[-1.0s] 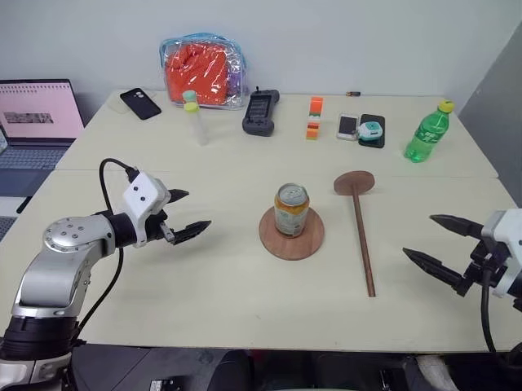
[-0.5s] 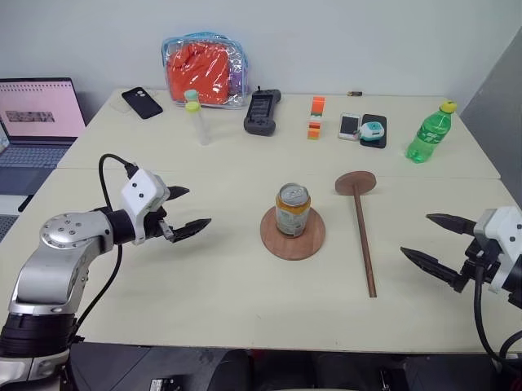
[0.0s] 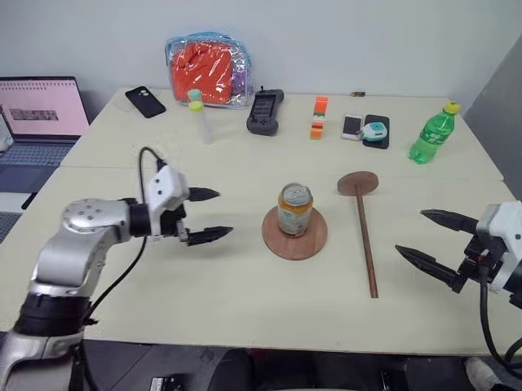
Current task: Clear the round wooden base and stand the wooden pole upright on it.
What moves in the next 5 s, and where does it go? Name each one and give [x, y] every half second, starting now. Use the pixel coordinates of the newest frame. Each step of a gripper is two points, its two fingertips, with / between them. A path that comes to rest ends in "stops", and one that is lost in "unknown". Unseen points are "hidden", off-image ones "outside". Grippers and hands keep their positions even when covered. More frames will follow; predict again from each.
orange and white drink can: [294, 210] [294, 210] [294, 210] [289, 207] [245, 189] [142, 175] [133, 180] [123, 185] [129, 184] [115, 190] [115, 190]
left gripper: [220, 194]/[233, 228] [250, 195]/[261, 228] [280, 195]/[290, 228] [289, 194]/[302, 224] [246, 182]/[262, 201] [136, 173]/[164, 179] [124, 193]/[156, 196] [112, 212]/[148, 213] [193, 212]/[214, 241] [267, 208]/[268, 253] [284, 214]/[285, 260]
right gripper: [420, 212]/[395, 245] [403, 218]/[378, 252] [385, 224]/[361, 259] [374, 228]/[351, 266] [352, 222]/[333, 265] [299, 212]/[292, 263] [296, 212]/[290, 263] [293, 213]/[288, 262] [347, 197]/[327, 230] [372, 197]/[347, 213] [354, 204]/[341, 214]

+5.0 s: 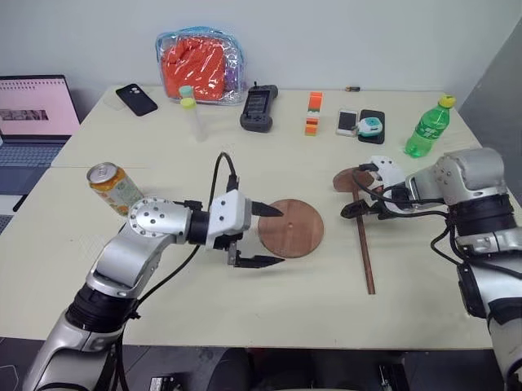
wooden pole with disc top: [360, 218] [360, 218] [360, 218] [321, 154] [301, 155] [293, 158] [291, 164] [290, 163] [294, 165] [296, 165] [298, 164]
left gripper: [284, 214]/[285, 260] [288, 217]/[290, 264] [278, 208]/[279, 251] [255, 207]/[259, 248] [244, 216]/[249, 256] [237, 218]/[242, 257] [236, 219]/[241, 259] [238, 215]/[243, 254] [241, 216]/[246, 255] stops
right gripper: [354, 204]/[341, 214] [350, 206]/[346, 213] [348, 181]/[344, 188] [312, 151]/[306, 155] [292, 155]/[285, 160] [283, 160]/[275, 165] [281, 168]/[273, 173] [281, 167]/[273, 171] [285, 167]/[277, 172] [292, 186]/[283, 195] [299, 205]/[288, 218]

